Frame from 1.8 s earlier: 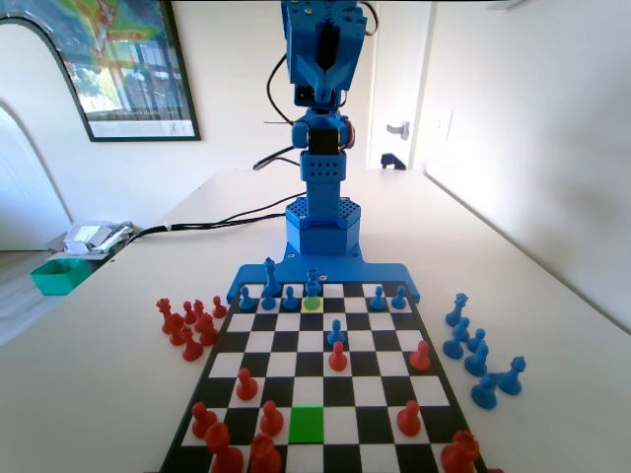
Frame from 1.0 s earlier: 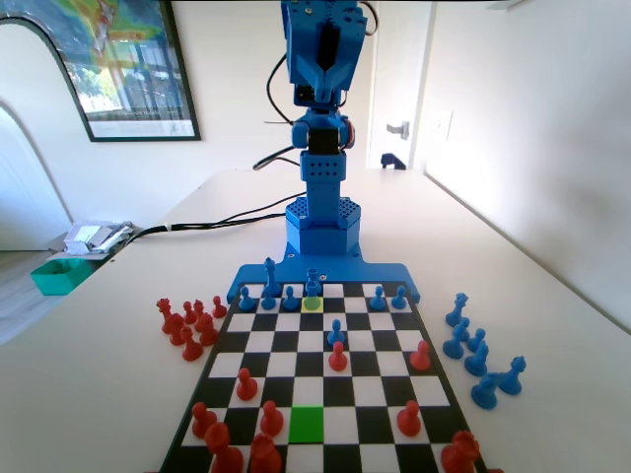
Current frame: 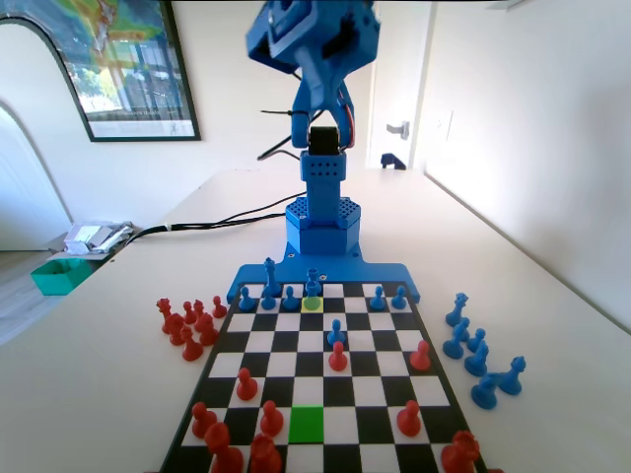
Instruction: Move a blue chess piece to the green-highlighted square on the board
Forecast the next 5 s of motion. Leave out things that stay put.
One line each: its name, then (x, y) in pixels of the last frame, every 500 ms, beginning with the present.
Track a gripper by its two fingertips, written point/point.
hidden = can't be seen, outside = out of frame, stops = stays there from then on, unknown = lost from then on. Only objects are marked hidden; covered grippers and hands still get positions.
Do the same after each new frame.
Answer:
gripper: (331, 147)/(331, 147) (304, 208)/(304, 208) (289, 259)/(281, 266) (301, 287)/(292, 294) (316, 294)/(309, 301) (318, 300)/(311, 307) (318, 305)/(312, 312) (316, 306)/(310, 313) (318, 310)/(313, 315) (318, 309)/(315, 312) (322, 304)/(318, 307)

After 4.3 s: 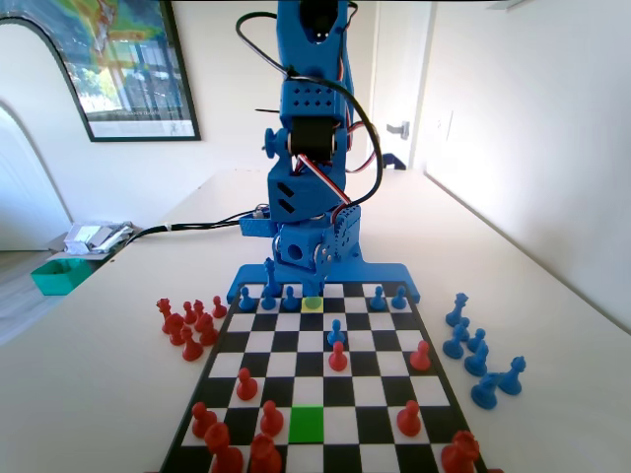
blue rook: (313, 295) (312, 300) (312, 305) (312, 309) (308, 346) (305, 382) (308, 402) (310, 412) (304, 413) (306, 417) (307, 418)
gripper: (318, 309)/(315, 312) (320, 305)/(317, 309) (323, 306)/(318, 309) (323, 336)/(316, 337) (322, 376)/(313, 377) (320, 408)/(311, 409) (324, 430)/(315, 431) (324, 440)/(315, 441) (319, 434)/(310, 435) (318, 443)/(307, 444) (317, 440)/(299, 441)

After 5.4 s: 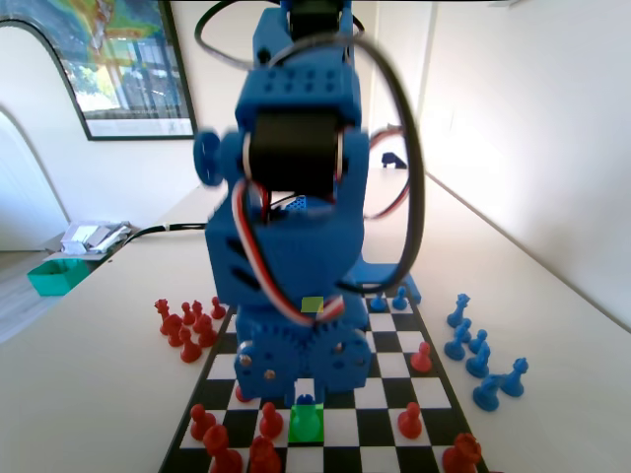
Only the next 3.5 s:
gripper: (319, 423)/(306, 424) (316, 381)/(316, 381) (303, 272)/(303, 272) (312, 167)/(312, 167) (327, 134)/(327, 134) (332, 135)/(332, 135) (334, 118)/(334, 118) (335, 118)/(335, 118)

